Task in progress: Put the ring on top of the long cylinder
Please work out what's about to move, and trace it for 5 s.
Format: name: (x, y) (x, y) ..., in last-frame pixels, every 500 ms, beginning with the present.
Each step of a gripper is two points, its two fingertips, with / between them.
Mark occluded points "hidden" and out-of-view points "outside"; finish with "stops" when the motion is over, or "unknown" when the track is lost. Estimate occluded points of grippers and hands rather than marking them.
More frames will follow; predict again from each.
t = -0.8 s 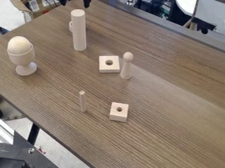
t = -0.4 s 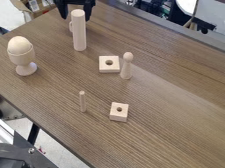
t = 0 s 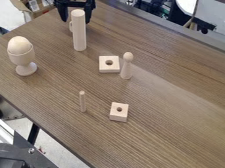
black robot gripper: (65, 22)/(87, 24) (65, 25)/(87, 27) (64, 31)/(84, 31) outside outside outside outside outside outside outside outside

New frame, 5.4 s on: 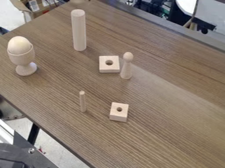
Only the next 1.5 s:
black robot gripper: (67, 2)/(89, 1) (67, 5)/(89, 4) (67, 7)/(89, 5) (67, 8)/(89, 7)

